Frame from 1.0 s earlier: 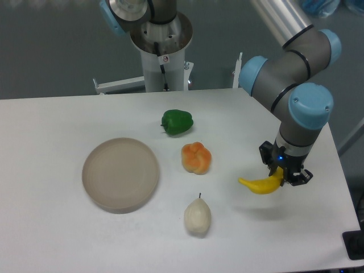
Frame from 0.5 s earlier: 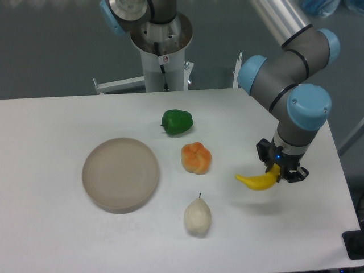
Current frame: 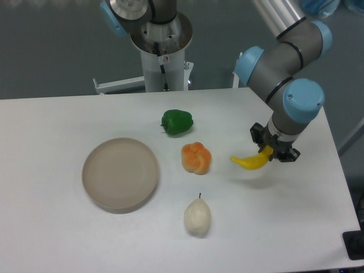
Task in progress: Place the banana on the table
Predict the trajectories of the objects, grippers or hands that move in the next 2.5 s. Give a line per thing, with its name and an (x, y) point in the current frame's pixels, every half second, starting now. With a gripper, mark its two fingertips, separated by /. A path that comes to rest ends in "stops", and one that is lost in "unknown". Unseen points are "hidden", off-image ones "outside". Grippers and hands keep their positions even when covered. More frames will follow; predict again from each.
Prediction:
yellow banana: (264, 150) (249, 143) (242, 145) (239, 146) stops
gripper: (267, 155)/(265, 154) (254, 148)/(252, 147) (244, 145)/(237, 143) (255, 150)/(228, 142) (270, 160)/(242, 146) (289, 177)/(263, 156)

